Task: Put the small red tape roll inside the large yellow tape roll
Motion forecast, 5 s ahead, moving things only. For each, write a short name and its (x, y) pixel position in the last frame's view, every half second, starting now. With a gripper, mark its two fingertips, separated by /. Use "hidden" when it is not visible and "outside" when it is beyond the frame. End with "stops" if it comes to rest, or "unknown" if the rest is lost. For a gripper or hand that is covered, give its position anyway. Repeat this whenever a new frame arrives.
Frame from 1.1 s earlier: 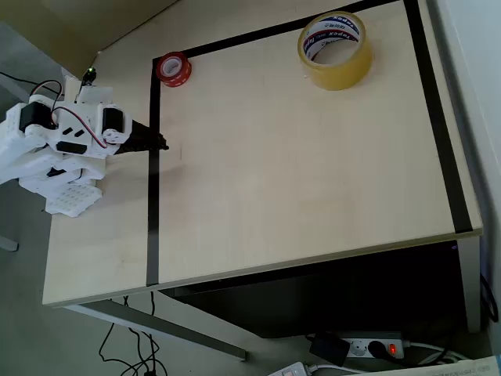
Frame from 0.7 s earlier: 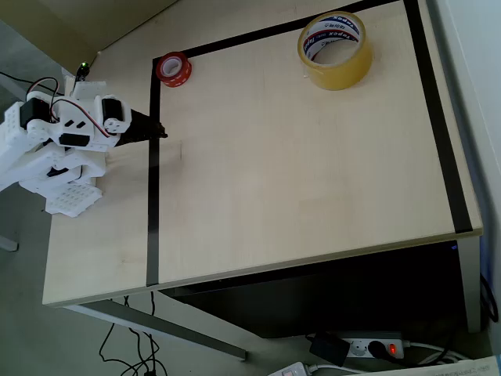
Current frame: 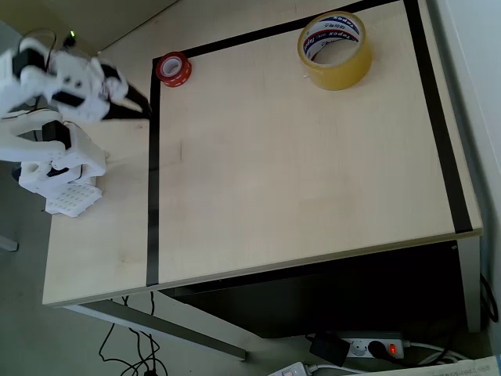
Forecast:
small red tape roll: (174, 69) (174, 69) (174, 69) (174, 69) (174, 69) (174, 69) (174, 69) (175, 68) (179, 66) (183, 61) (192, 38)
gripper: (151, 113)/(151, 113) (141, 89)/(141, 89) (142, 94)/(154, 76) (151, 89)/(162, 70) (153, 81)/(161, 63) (156, 82)/(163, 63) (162, 81)/(169, 62) (162, 92)/(169, 74) (179, 81)/(183, 66) (178, 85)/(179, 79) (190, 59)/(192, 52)

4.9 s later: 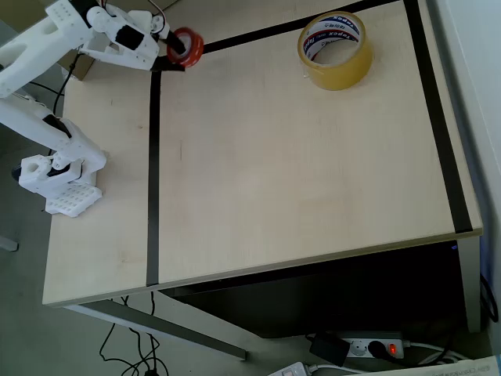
small red tape roll: (186, 47) (218, 2) (272, 2) (290, 7) (310, 27) (331, 47) (339, 55) stops
gripper: (185, 66)/(187, 59) (223, 18)/(224, 10) (284, 34)/(286, 26) (289, 13)/(290, 5) (313, 50)/(315, 42) (319, 57)/(322, 46) (308, 54)/(311, 47) (239, 69)/(239, 69) (180, 30)/(180, 30) (171, 103)/(171, 103) (171, 133)/(171, 133)

